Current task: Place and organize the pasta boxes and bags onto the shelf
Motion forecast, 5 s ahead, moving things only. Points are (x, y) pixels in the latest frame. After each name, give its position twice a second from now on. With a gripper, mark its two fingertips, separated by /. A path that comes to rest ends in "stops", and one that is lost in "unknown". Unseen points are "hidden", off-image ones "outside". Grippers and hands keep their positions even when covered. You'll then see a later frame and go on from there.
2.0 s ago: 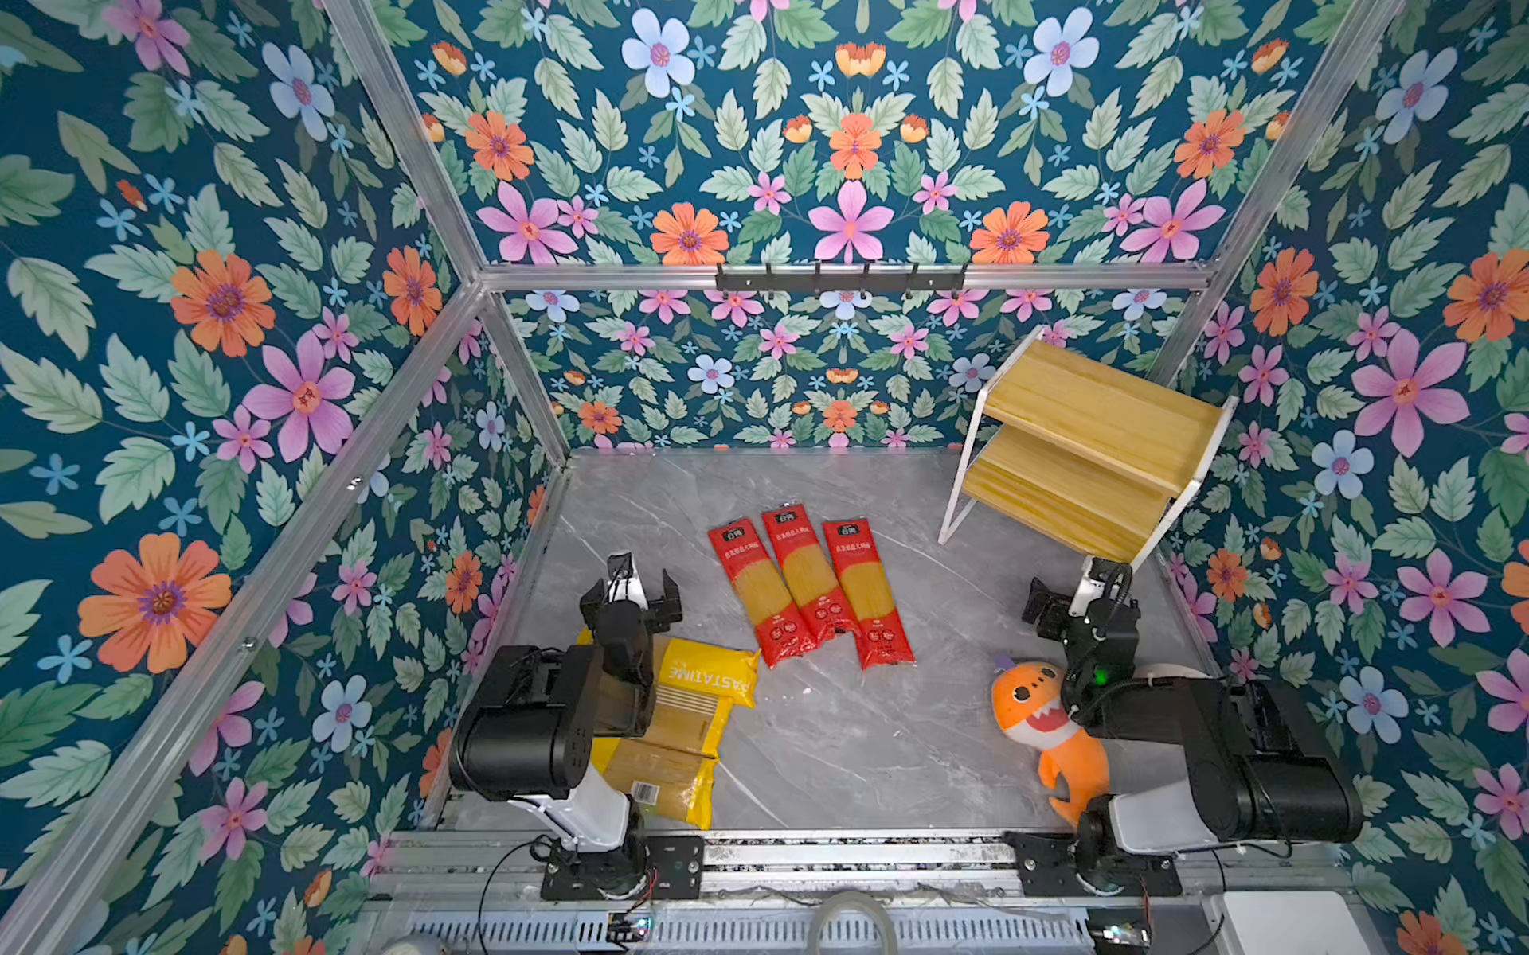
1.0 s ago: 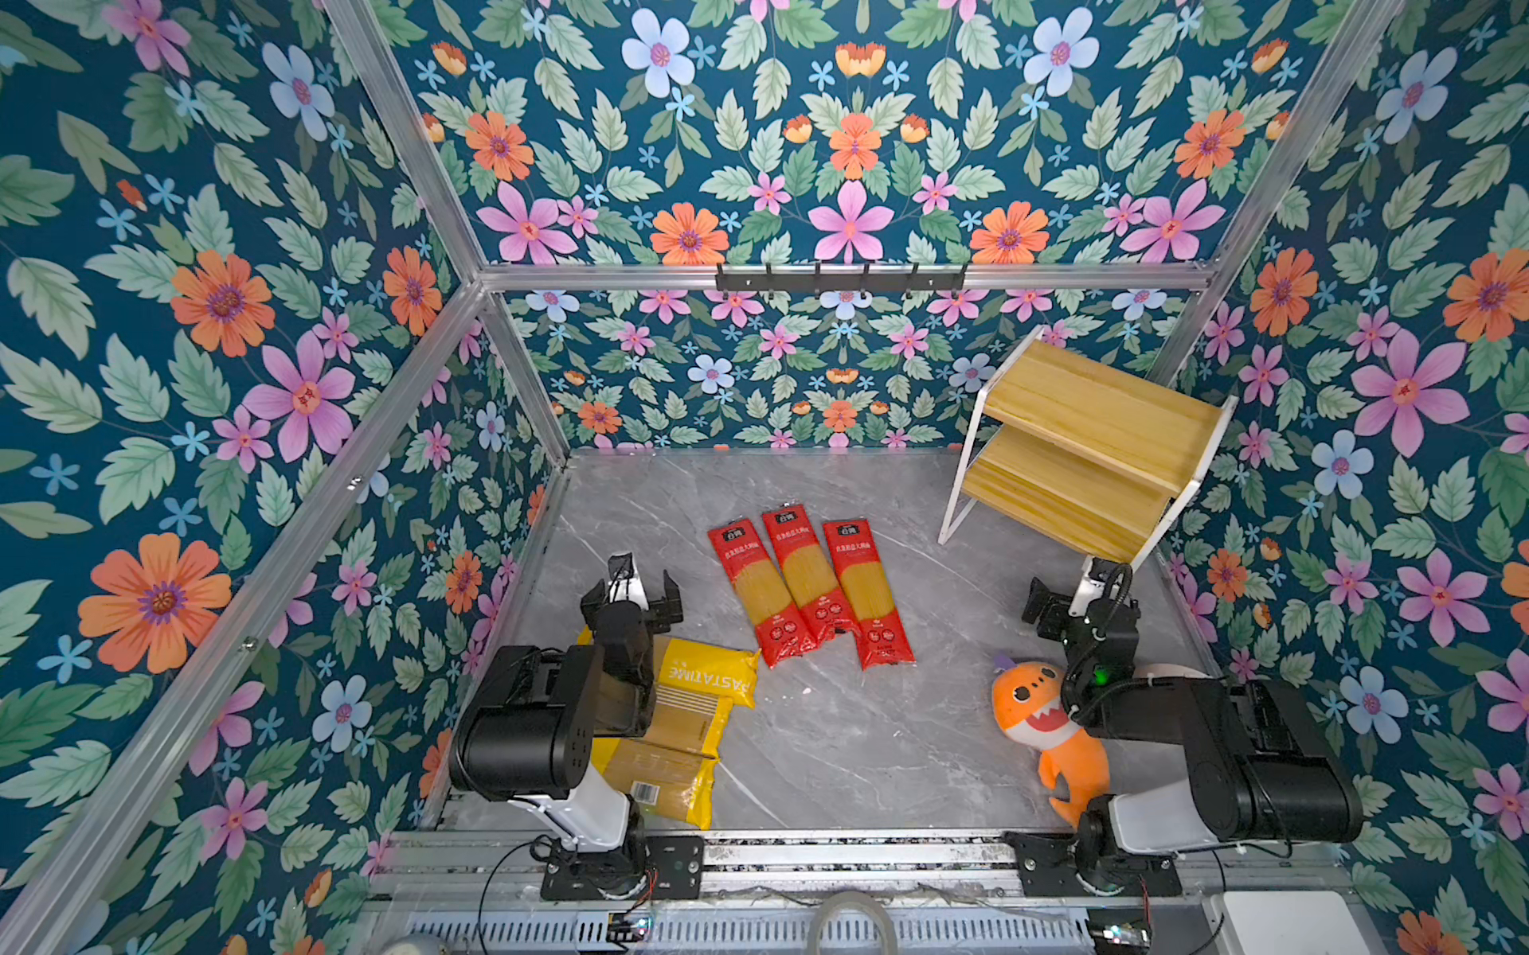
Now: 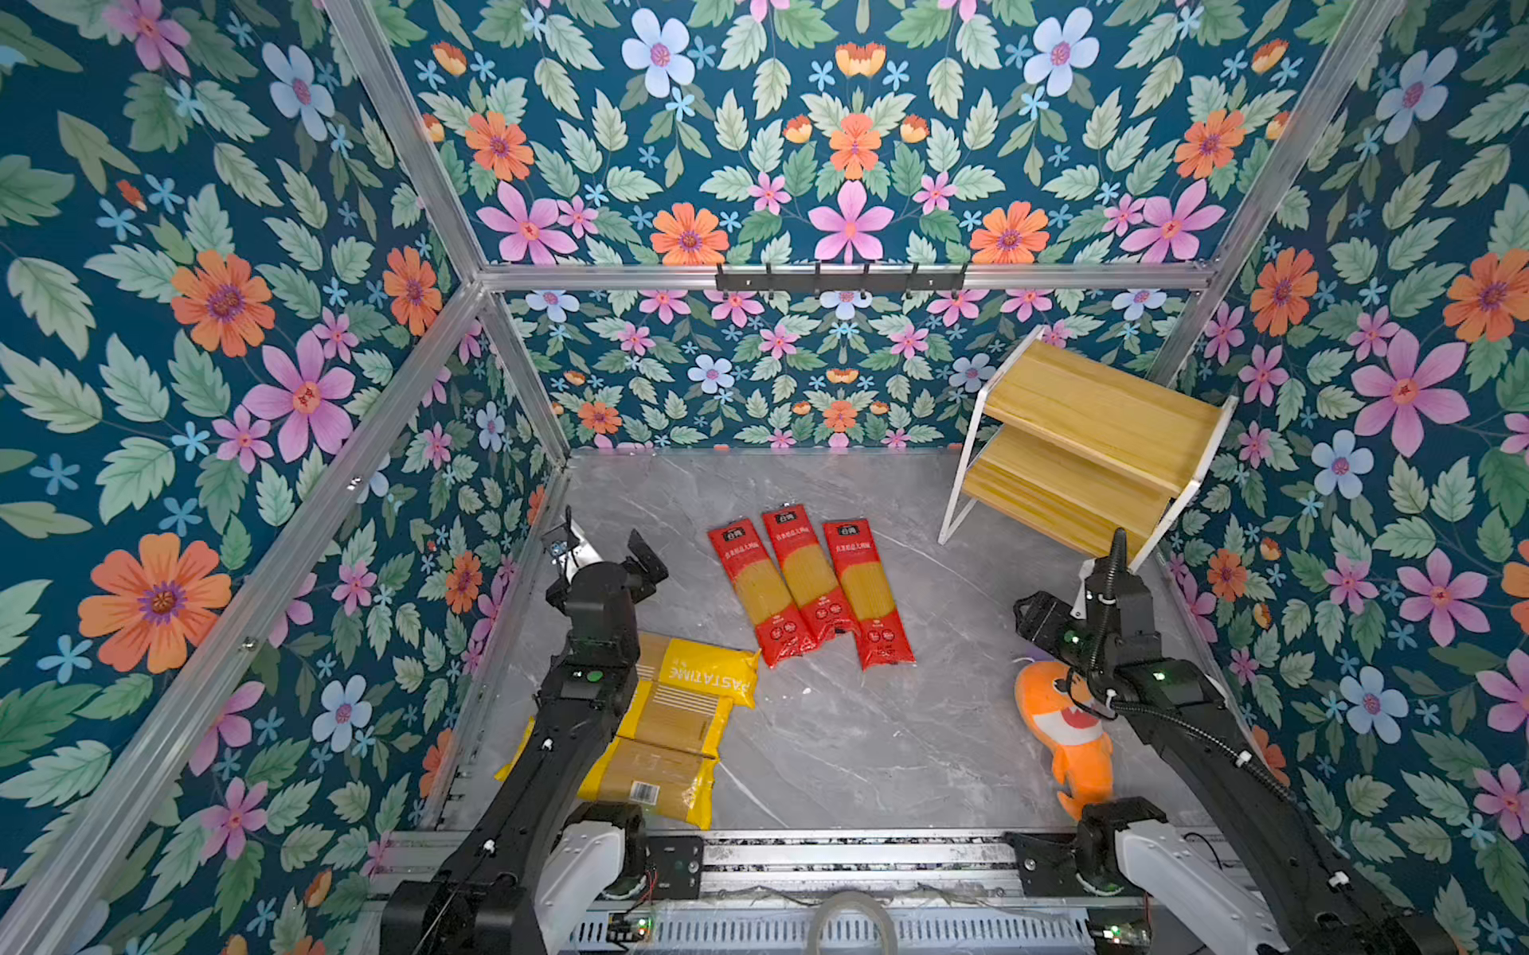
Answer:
red spaghetti bag: (867, 590) (867, 590) (871, 608) (875, 627) (875, 632) (869, 628) (873, 635) (898, 626) (906, 571) (921, 511) (929, 492)
robot's left gripper: (580, 566)/(636, 535) (738, 599)/(781, 590) (786, 617)/(826, 608) (816, 600)/(853, 591) (830, 612)/(863, 605) (829, 618)/(857, 610) (818, 599)/(848, 592) (818, 606)/(846, 595) (859, 586)/(881, 582) (892, 549)/(906, 552) (915, 528)/(919, 528)
robot's right gripper: (1015, 606)/(1051, 627) (914, 640)/(950, 651) (884, 630)/(914, 640) (868, 666)/(885, 671) (903, 643)/(927, 659) (878, 624)/(891, 632) (877, 622)/(879, 623) (904, 621)/(905, 622) (904, 563)/(906, 563) (924, 503)/(925, 504) (937, 489)/(938, 490)

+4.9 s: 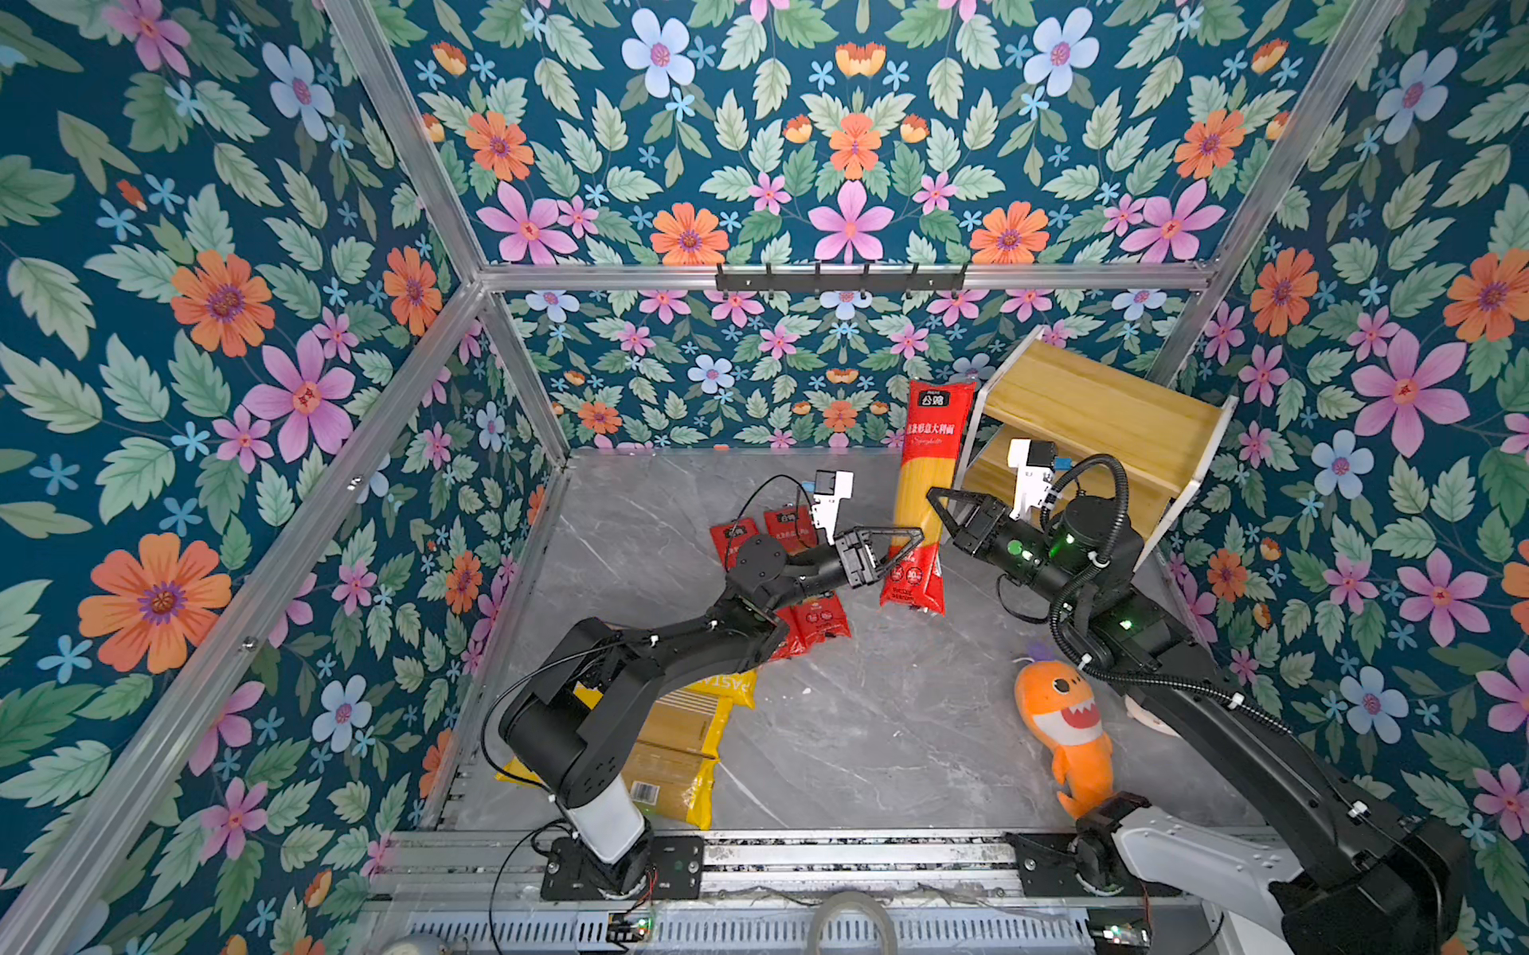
red spaghetti bag: (927, 494) (938, 483) (949, 467) (961, 446) (967, 433) (978, 424) (999, 422) (1034, 435) (1047, 422) (1048, 396) (1043, 388)
robot's left gripper: (914, 531)/(919, 532) (927, 513)/(930, 511) (936, 486)/(937, 484) (948, 470)/(949, 468) (953, 461)/(955, 458) (960, 444)/(963, 439) (984, 442)/(989, 436) (1009, 449)/(1016, 443) (981, 450)/(993, 438) (906, 506)/(922, 498) (886, 519)/(905, 513)
robot's right gripper: (932, 490)/(933, 491) (954, 479)/(959, 483) (943, 528)/(962, 541) (942, 525)/(954, 535) (953, 520)/(955, 522) (970, 497)/(972, 499) (1001, 484)/(1003, 486) (1023, 498)/(1025, 501) (1032, 470)/(1033, 473) (1030, 436)/(1031, 439) (1023, 426)/(1024, 429)

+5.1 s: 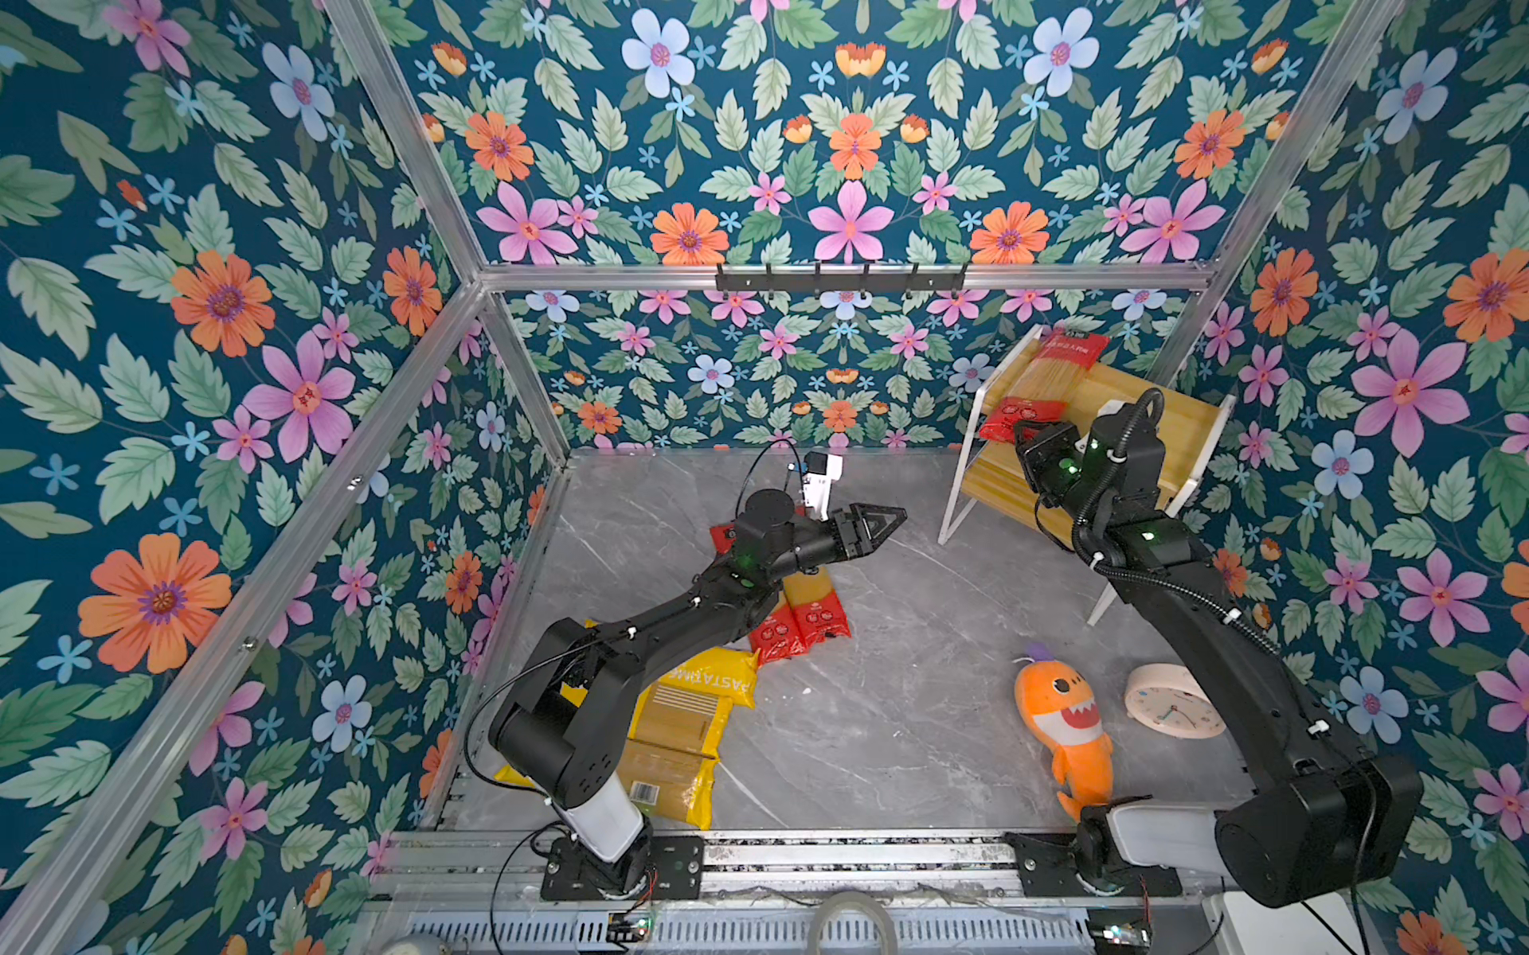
red spaghetti bag: (807, 573) (807, 573) (807, 573) (807, 573) (810, 575) (846, 633) (848, 633) (854, 627) (867, 611) (877, 544) (872, 516)
robot's left gripper: (886, 520)/(905, 514) (847, 527)/(866, 519) (801, 575)/(825, 564) (793, 599)/(816, 585) (787, 601)/(811, 586) (807, 608)/(832, 596) (823, 629)/(843, 621) (831, 629)/(838, 625) (810, 595)/(826, 586) (830, 563)/(854, 569) (871, 541)/(879, 558)
robot's right gripper: (1021, 421)/(1027, 436) (988, 471)/(1010, 503) (850, 597)/(885, 607) (822, 607)/(854, 614) (837, 624)/(843, 625) (870, 683)/(880, 686) (868, 629)/(890, 642) (853, 621)/(859, 624) (868, 595)/(871, 596) (883, 537)/(885, 536) (880, 517)/(882, 516)

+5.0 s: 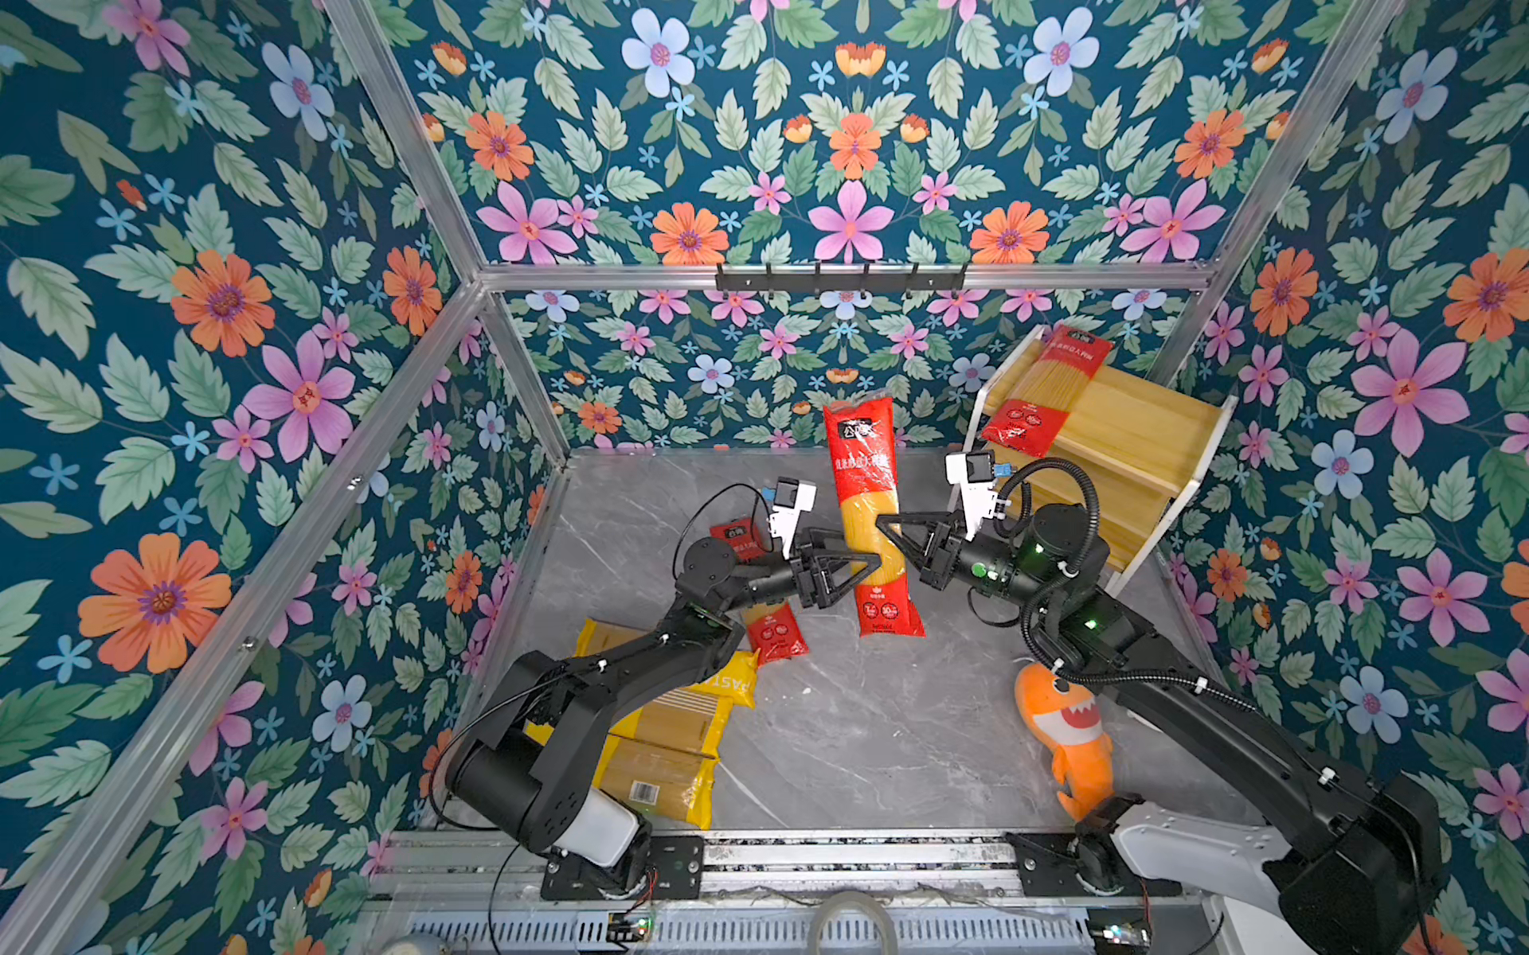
red spaghetti bag: (872, 516) (874, 511) (877, 492) (886, 475) (894, 467) (939, 438) (1071, 382) (1097, 404) (1111, 416) (1106, 413) (1100, 409)
robot's left gripper: (871, 541)/(879, 558) (881, 545)/(882, 548) (882, 523)/(884, 525) (895, 505)/(897, 505) (897, 498)/(899, 498) (868, 504)/(877, 506) (869, 533)/(884, 536) (888, 560)/(911, 568) stops
robot's right gripper: (880, 517)/(882, 516) (895, 510)/(902, 507) (904, 571)/(920, 569) (892, 568)/(898, 567) (893, 549)/(900, 548) (918, 521)/(921, 522) (1074, 449)/(1077, 455) (1095, 470)/(1096, 479) (1073, 436)/(1073, 445) (1067, 434)/(1067, 442) (1056, 454)/(1061, 490)

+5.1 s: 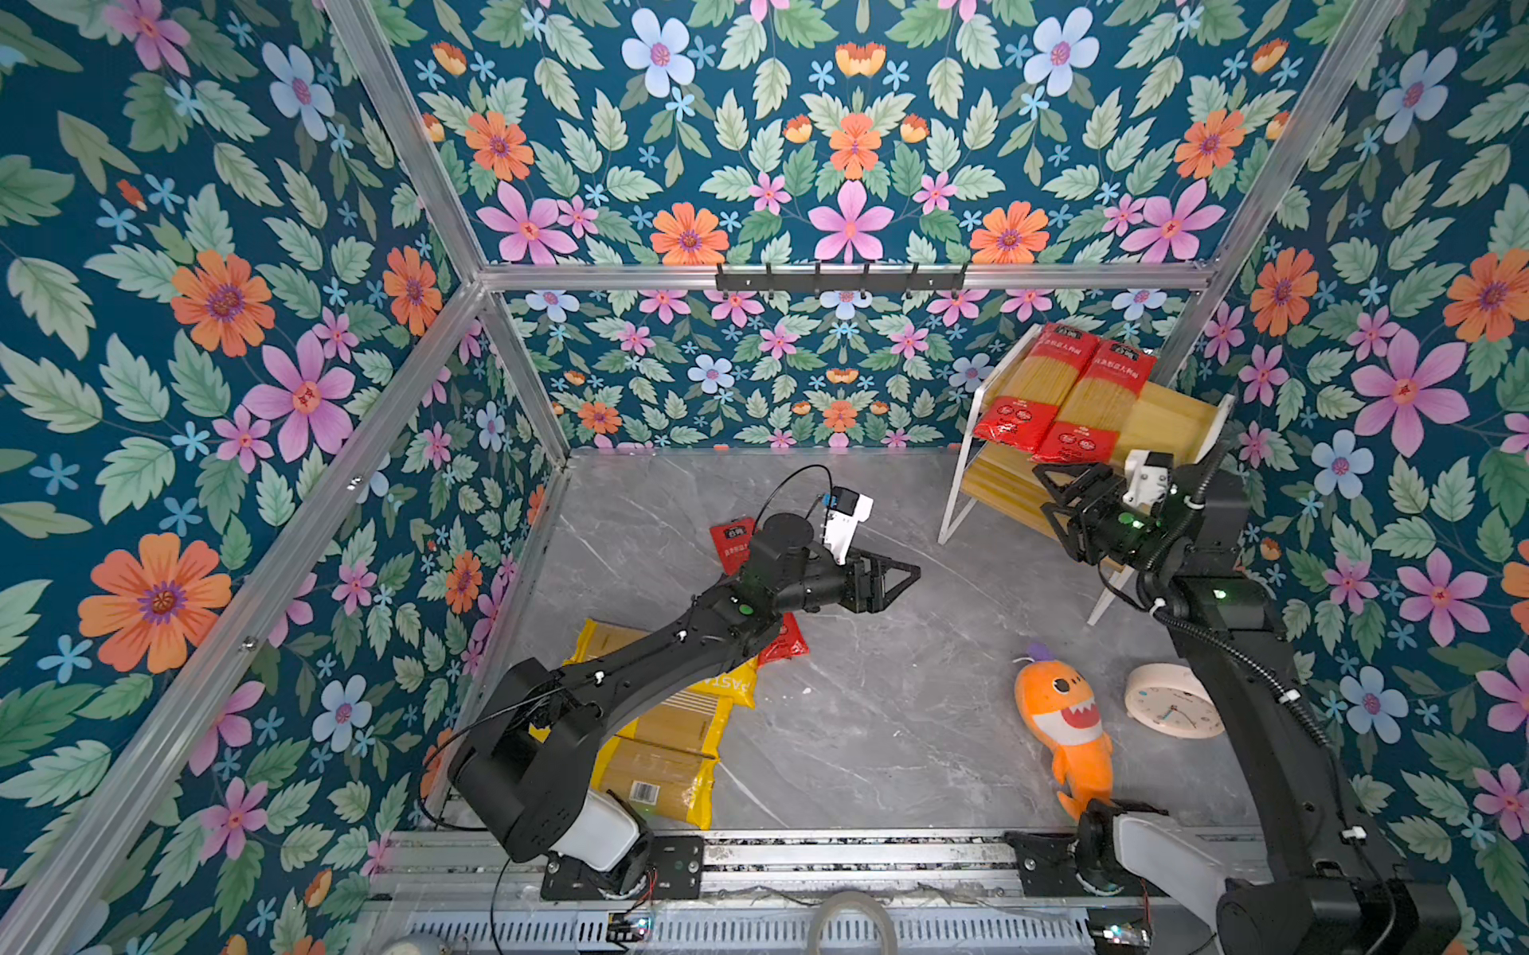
red spaghetti bag: (760, 590) (760, 590) (760, 590) (783, 593) (811, 596) (843, 613) (858, 623) (857, 623) (855, 617) (854, 581) (853, 533)
robot's left gripper: (894, 565)/(920, 574) (849, 567)/(879, 571) (742, 587)/(774, 577) (727, 619)/(756, 604) (781, 611)/(807, 603) (821, 630)/(846, 624) (802, 597)/(828, 591) (823, 626)/(841, 621) (815, 615)/(836, 609) (825, 598)/(844, 601) (867, 563)/(873, 571)
robot's right gripper: (1038, 468)/(1045, 503) (901, 557)/(928, 576) (824, 594)/(855, 604) (776, 616)/(803, 620) (805, 637)/(825, 641) (874, 680)/(897, 684) (874, 642)/(907, 653) (860, 627)/(876, 636) (863, 618)/(864, 619) (863, 580)/(865, 580) (870, 544)/(871, 543)

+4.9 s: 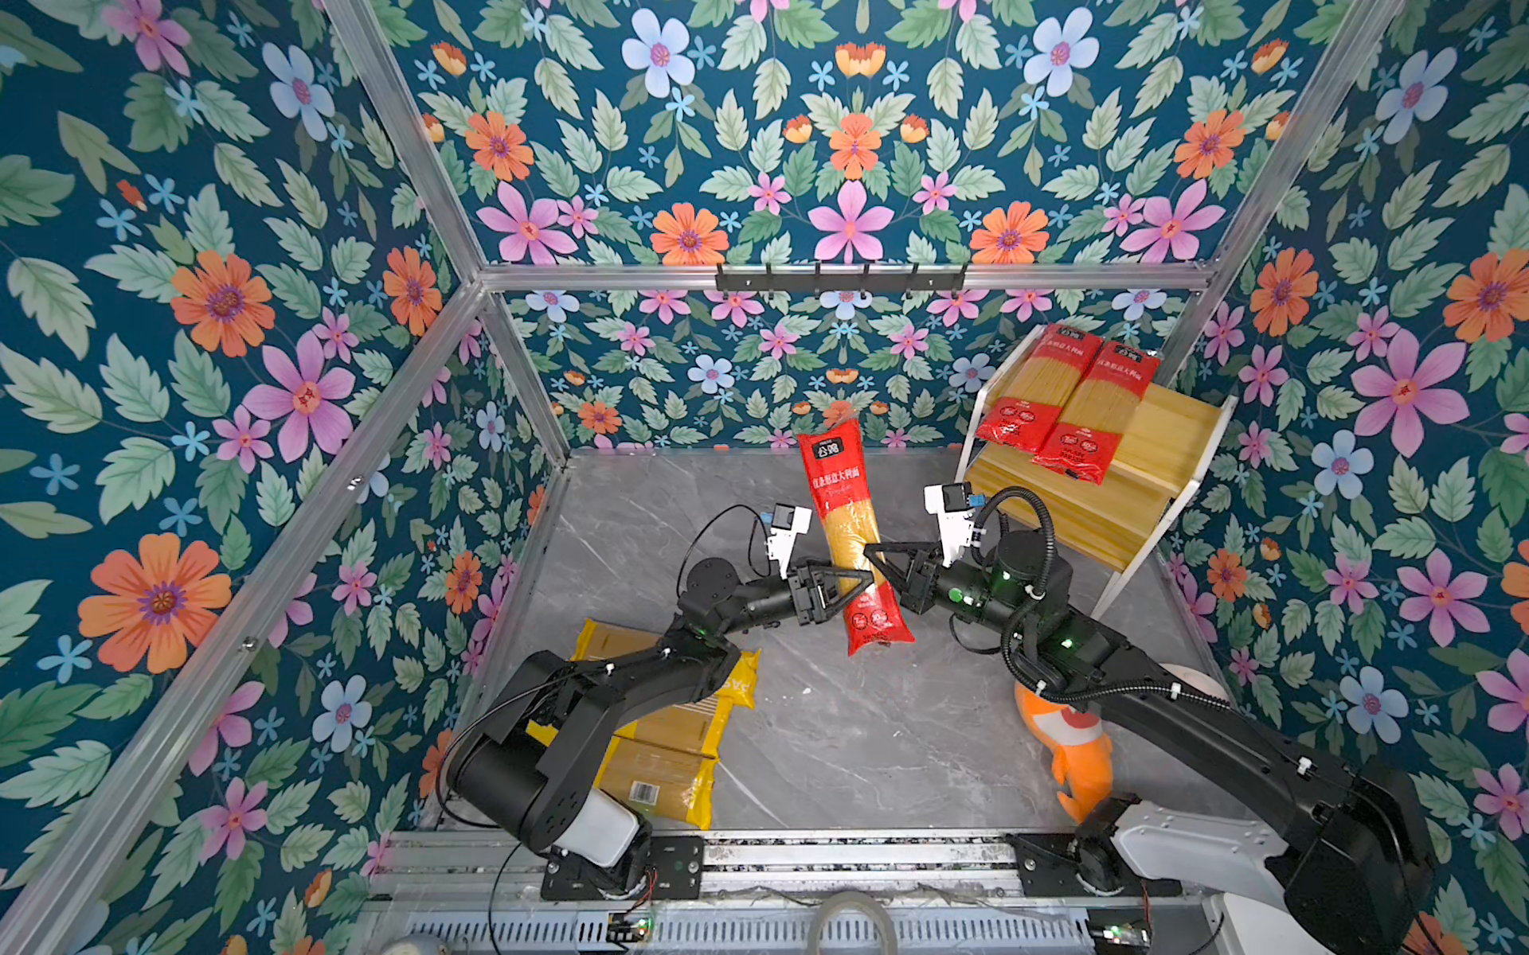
red spaghetti bag: (851, 535) (867, 523) (905, 494) (918, 490) (931, 477) (1062, 428) (1177, 433) stops
robot's left gripper: (864, 569)/(872, 576) (877, 553)/(880, 555) (913, 528)/(916, 530) (934, 525)/(936, 525) (929, 513)/(935, 516) (881, 521)/(892, 523) (879, 539)/(891, 538) (880, 541)/(892, 540) (882, 543)/(894, 544) stops
robot's right gripper: (868, 546)/(869, 545) (900, 548)/(915, 544) (899, 596)/(915, 594) (912, 574)/(920, 573) (918, 558)/(921, 558) (1053, 477)/(1055, 481) (1138, 467)/(1136, 478) (1135, 454)/(1133, 466) (1129, 476)/(1125, 511) (1127, 504)/(1127, 513) (1136, 477)/(1135, 499)

